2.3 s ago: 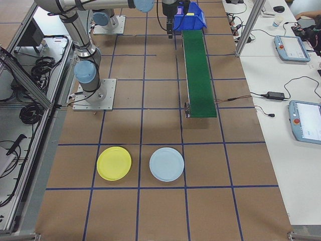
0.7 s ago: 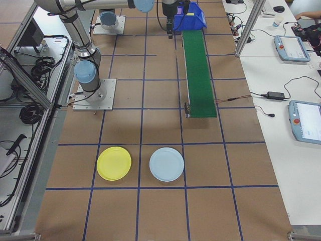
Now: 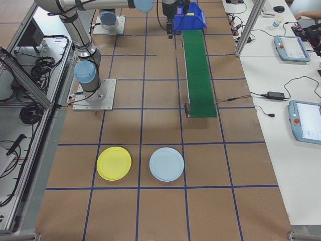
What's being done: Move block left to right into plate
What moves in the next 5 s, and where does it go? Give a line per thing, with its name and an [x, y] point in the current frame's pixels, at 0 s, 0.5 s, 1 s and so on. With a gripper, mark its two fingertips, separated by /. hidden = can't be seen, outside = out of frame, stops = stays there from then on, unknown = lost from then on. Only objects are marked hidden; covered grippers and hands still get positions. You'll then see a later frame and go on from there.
robot's left gripper: outside outside/[186, 5] [190, 5]/[190, 11] [190, 9]/[190, 14] [190, 12]/[191, 17] [190, 13]/[191, 18] [191, 17]/[191, 20] [193, 14]/[193, 16] [192, 4]/[191, 5] [189, 11]/[189, 12] [194, 23]/[194, 25]

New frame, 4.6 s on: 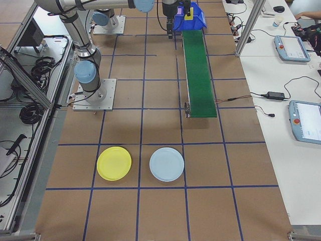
yellow block: [189, 14] [190, 20] [192, 26] [193, 33] [194, 36] [195, 39] [195, 41] hidden hidden hidden [197, 53]
robot's left gripper: [190, 14]/[190, 16] [195, 26]/[195, 28] [194, 26]/[195, 31] [194, 13]/[194, 19] [193, 1]/[192, 7] outside/[189, 3] outside/[188, 3] [184, 1]/[190, 4] [181, 2]/[189, 6] [178, 4]/[187, 9] [177, 7]/[186, 12]
robot's right gripper: [173, 28]/[171, 38] [173, 28]/[171, 39] [173, 28]/[171, 38] [173, 28]/[171, 38] [179, 30]/[178, 41] [188, 37]/[186, 48] [198, 39]/[196, 51] [207, 47]/[207, 60] [213, 65]/[214, 79] [208, 79]/[209, 93] [207, 81]/[208, 95]

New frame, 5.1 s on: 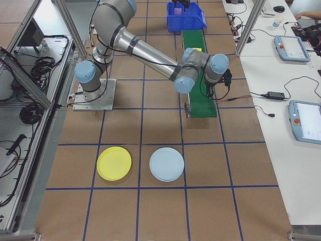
yellow block: [197, 53] hidden hidden hidden hidden [199, 73] [200, 76] [200, 79] [200, 82] [200, 86] [200, 89]
robot's left gripper: [177, 8]/[186, 12] [176, 10]/[185, 14] [177, 10]/[185, 15] [177, 10]/[186, 14] [176, 10]/[186, 14] [176, 10]/[185, 14] [176, 11]/[184, 15] [177, 13]/[183, 15] [179, 9]/[185, 11] [180, 3]/[189, 6] [179, 6]/[189, 9]
robot's right gripper: [207, 81]/[208, 95] [207, 81]/[208, 95] [206, 82]/[207, 95] [206, 82]/[208, 96] [207, 82]/[208, 96] [207, 82]/[208, 96] [207, 82]/[208, 96] [207, 79]/[208, 92] [207, 74]/[207, 88] [206, 77]/[206, 90] [203, 81]/[203, 93]

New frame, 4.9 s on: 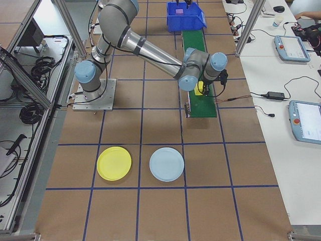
yellow block: [200, 88] [200, 90] [193, 98] [175, 117] [157, 136] [142, 150] [129, 155] [117, 161] stops
purple block: [180, 13] [180, 13] [180, 13] [180, 13] [180, 12] [181, 12] [184, 11] [188, 10] [190, 17] [191, 25] [193, 33]
robot's left gripper: [179, 5]/[189, 8] [178, 8]/[188, 11] [176, 11]/[186, 13] [176, 12]/[185, 14] [178, 14]/[183, 15] [180, 11]/[185, 12] [183, 4]/[188, 5] [186, 8]/[191, 8] [190, 22]/[195, 23] [188, 26]/[198, 27] [187, 17]/[196, 19]
robot's right gripper: [203, 80]/[203, 93] [200, 88]/[201, 94] [200, 91]/[200, 96] [201, 102]/[201, 106] [175, 128]/[174, 133] [133, 149]/[131, 154] [118, 153]/[115, 160] [119, 154]/[113, 168] [120, 154]/[113, 170] [127, 151]/[121, 168] [160, 133]/[160, 150]

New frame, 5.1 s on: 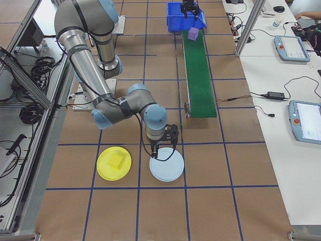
purple block: [193, 34] [194, 37] [194, 40] [195, 43] [195, 45] [195, 49] [196, 52] [197, 54] [197, 57] [198, 60] [198, 63]
robot's left gripper: [187, 15]/[196, 18] outside outside outside outside stops
robot's right gripper: [163, 130]/[164, 147] [189, 99]/[191, 113] [197, 86]/[199, 100] [200, 86]/[201, 100] [200, 88]/[201, 102] stops

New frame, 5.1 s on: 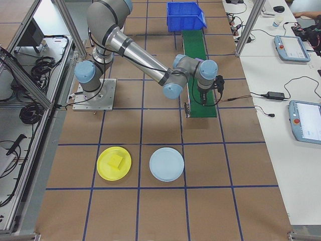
purple block: [198, 63] hidden hidden hidden [199, 81] [199, 85] [200, 87] [200, 88] [200, 89] [198, 97] [189, 122]
robot's right gripper: [202, 88]/[203, 102] [202, 87]/[203, 101] [203, 86]/[202, 99] [205, 82]/[201, 94] [205, 77]/[201, 90] [205, 78]/[201, 90] [206, 81]/[202, 93] [204, 84]/[201, 92] [201, 87]/[200, 92] [202, 92]/[201, 97] [194, 115]/[195, 121]

